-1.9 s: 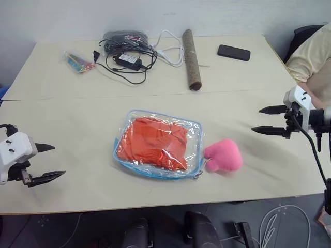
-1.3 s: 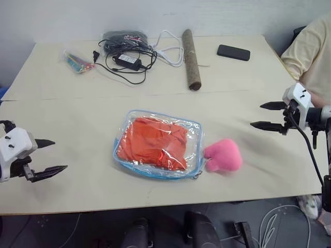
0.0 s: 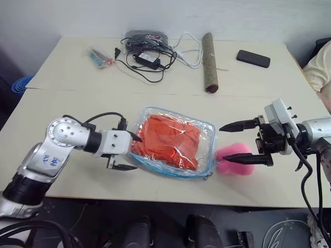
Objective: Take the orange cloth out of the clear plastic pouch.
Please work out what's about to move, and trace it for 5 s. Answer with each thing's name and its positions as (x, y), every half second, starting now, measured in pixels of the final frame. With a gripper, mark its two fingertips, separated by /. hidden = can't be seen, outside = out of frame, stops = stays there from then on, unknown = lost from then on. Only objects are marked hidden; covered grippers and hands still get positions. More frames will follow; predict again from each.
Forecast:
clear plastic pouch with blue trim: (173, 143) (175, 143) (176, 143) (175, 137) (174, 133) (171, 132) (169, 132) stops
orange cloth: (168, 142) (170, 142) (171, 141) (170, 136) (169, 132) (166, 132) (164, 131) stops
pink plush keychain: (236, 160) (236, 160) (236, 160) (236, 160) (236, 160) (236, 160) (236, 160) (235, 159) (234, 151) (206, 161) (188, 169)
left gripper: (143, 142)/(138, 167) (149, 147)/(145, 161) (148, 156)/(147, 161) (153, 153)/(152, 157) (155, 152)/(155, 155) (147, 146)/(147, 161) (140, 141)/(140, 167) (140, 138)/(140, 169) (142, 132)/(143, 163) (146, 133)/(147, 162) (155, 133)/(156, 161)
right gripper: (219, 130)/(222, 158) (220, 130)/(222, 159) (220, 127)/(221, 155) (219, 127)/(219, 155) (218, 127)/(218, 154) (231, 133)/(228, 157) (244, 138)/(239, 159) (246, 146)/(241, 160) (241, 146)/(239, 152) (212, 152)/(210, 162) (189, 153)/(191, 174)

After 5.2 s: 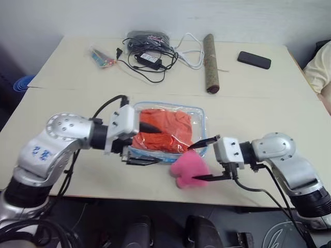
clear plastic pouch with blue trim: (168, 132) (168, 132) (168, 132) (168, 130) (170, 130) (175, 134) (175, 135) (176, 135) (178, 135) (180, 133) (181, 130)
orange cloth: (162, 131) (162, 131) (162, 131) (163, 129) (164, 129) (169, 133) (170, 134) (171, 134) (173, 133) (175, 131) (176, 129)
pink plush keychain: (190, 169) (192, 172) (193, 175) (170, 170) (139, 165) (107, 160) (113, 160) (115, 161) (117, 162) (119, 161) (123, 160)
left gripper: (162, 131)/(163, 160) (193, 145)/(191, 169) (195, 158)/(192, 176) (166, 159)/(165, 168) (132, 159)/(133, 162) (97, 154)/(100, 157) (100, 148)/(108, 157) (132, 142)/(135, 161) (159, 139)/(158, 163) (164, 146)/(164, 156) (169, 139)/(170, 143)
right gripper: (187, 148)/(191, 177) (201, 136)/(206, 162) (195, 136)/(203, 153) (200, 143)/(204, 151) (205, 147)/(207, 149) (213, 147)/(215, 151) (214, 145)/(219, 161) (217, 145)/(217, 165) (219, 145)/(216, 169) (220, 146)/(215, 170) (208, 148)/(206, 161)

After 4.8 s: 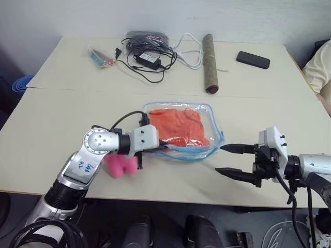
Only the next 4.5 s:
clear plastic pouch with blue trim: (181, 131) (181, 129) (183, 127) (184, 127) (187, 126) (188, 126) (188, 125) (185, 126) (182, 127) (179, 129)
orange cloth: (176, 130) (176, 128) (178, 127) (179, 127) (181, 125) (182, 124) (188, 128) (205, 129) (228, 124) (250, 119)
pink plush keychain: (121, 161) (126, 159) (128, 158) (128, 158) (132, 156) (134, 156) (139, 157) (139, 158) (137, 161) (135, 163)
left gripper: (168, 143)/(169, 147) (170, 132)/(171, 136) (174, 132)/(175, 136) (176, 131)/(177, 135) (182, 127)/(184, 131) (184, 124)/(186, 127) (181, 121)/(183, 124) (177, 125)/(179, 129) (173, 134)/(175, 139) (170, 143)/(171, 149)
right gripper: (219, 148)/(215, 169) (192, 148)/(192, 150) (197, 132)/(187, 144) (192, 133)/(190, 147) (182, 132)/(181, 145) (178, 131)/(178, 137) (186, 136)/(186, 138) (203, 136)/(204, 138) (227, 132)/(227, 135) (250, 127)/(250, 131)

